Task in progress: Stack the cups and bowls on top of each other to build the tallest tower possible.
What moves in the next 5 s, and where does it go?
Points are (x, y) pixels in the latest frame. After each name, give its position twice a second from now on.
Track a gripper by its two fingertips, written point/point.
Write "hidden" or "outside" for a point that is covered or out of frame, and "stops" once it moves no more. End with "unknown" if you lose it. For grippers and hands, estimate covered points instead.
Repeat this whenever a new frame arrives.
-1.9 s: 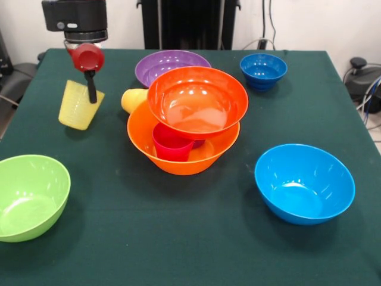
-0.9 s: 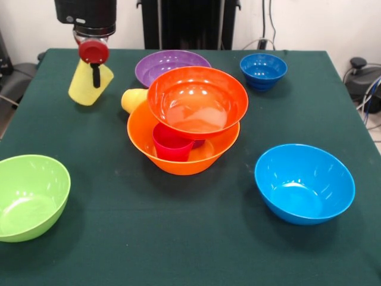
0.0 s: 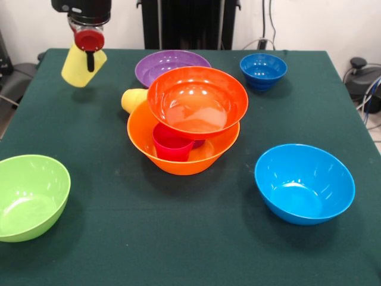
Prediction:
translucent yellow cup: (83, 64) (86, 57) (100, 49) (115, 37) (139, 24) (157, 14) (177, 8) (198, 4) (214, 1) (223, 0) (227, 0)
robot gripper: (91, 71)/(91, 66) (93, 64)/(93, 60) (107, 57)/(107, 52) (122, 45)/(123, 41) (145, 32)/(146, 28) (162, 23)/(163, 19) (181, 18)/(181, 15) (202, 14)/(202, 10) (217, 5)/(217, 3) outside outside

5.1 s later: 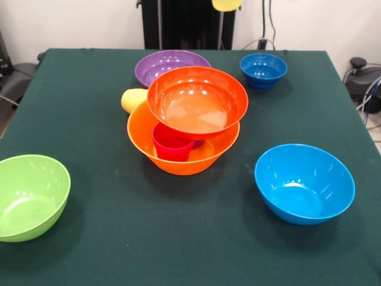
translucent yellow cup: (228, 0) (234, 4) (229, 17) (230, 12) (238, 6) (248, 37) (257, 58) (269, 69) (276, 73) (273, 74) (268, 73)
robot gripper: outside (234, 4)/(235, 1) (228, 19)/(230, 15) (229, 12)/(230, 8) (236, 7)/(238, 2) (248, 41)/(250, 36) (258, 65)/(260, 58) (272, 78)/(273, 71) (279, 82)/(280, 75) (276, 83)/(277, 76) (270, 83)/(271, 76)

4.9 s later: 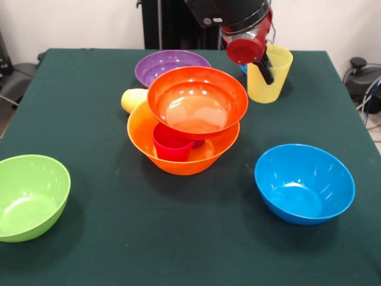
translucent yellow cup: (269, 73) (265, 74) (261, 73) (258, 72) (270, 73) (302, 86) (314, 88) (317, 73) (331, 51) (346, 36) (336, 28)
shallow red-orange bowl: (198, 102) (198, 102) (193, 102) (189, 102) stops
robot gripper: (271, 83)/(272, 76) (266, 85)/(268, 77) (261, 85)/(263, 77) (259, 84)/(261, 76) (273, 84)/(274, 76) (306, 96)/(307, 88) (318, 96)/(318, 88) (319, 82)/(320, 75) (332, 61)/(334, 54) (349, 48)/(352, 40) (339, 42)/(342, 34)

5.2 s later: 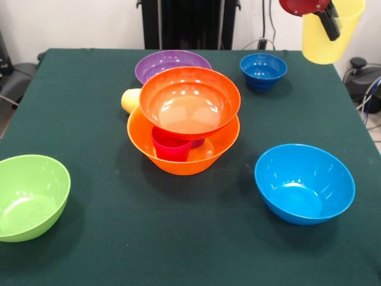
translucent yellow cup: (332, 25) (320, 19) (313, 16) (294, 13) (271, 14) (258, 17) (241, 19) (217, 24) (205, 27) (208, 38) (212, 50)
robot gripper: (335, 39)/(338, 31) (322, 34)/(325, 26) (315, 31)/(320, 23) (296, 28)/(300, 20) (270, 28)/(275, 19) (255, 29)/(261, 20) (234, 31)/(240, 22) (206, 36)/(212, 27) (193, 39)/(200, 30) (196, 49)/(203, 39) (199, 61)/(207, 50)

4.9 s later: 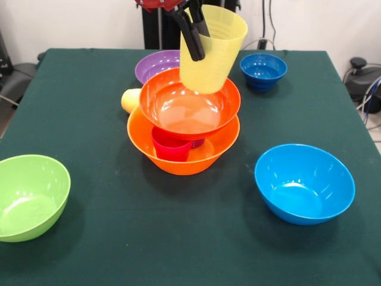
translucent yellow cup: (212, 48) (210, 59) (208, 67) (209, 77) (213, 81) (214, 83) (208, 86) (203, 89) (195, 92) (190, 97) (185, 97)
robot gripper: (199, 59)/(207, 48) (196, 70)/(204, 59) (192, 78)/(202, 69) (194, 90)/(204, 80) (199, 95)/(208, 85) (200, 98)/(209, 88) (196, 99)/(205, 90) (192, 101)/(201, 91) (183, 105)/(191, 96) (178, 110)/(186, 101) (173, 109)/(181, 101)

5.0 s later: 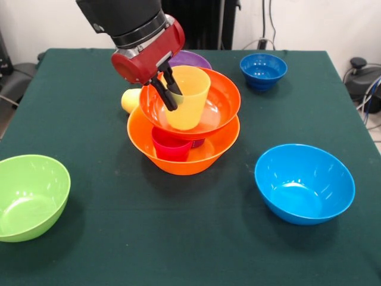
translucent yellow cup: (185, 97) (184, 98) (184, 100) (185, 103) (187, 102) (187, 99) (187, 98) (189, 98) (190, 97) (193, 96) (193, 96)
robot gripper: (173, 109)/(181, 101) (172, 110)/(181, 101) (172, 111)/(180, 103) (174, 114)/(182, 106) (176, 114)/(184, 105) (176, 111)/(184, 103) (175, 110)/(183, 102) (176, 111)/(184, 102) (178, 109)/(187, 101) (181, 108)/(189, 99) (181, 107)/(189, 99)

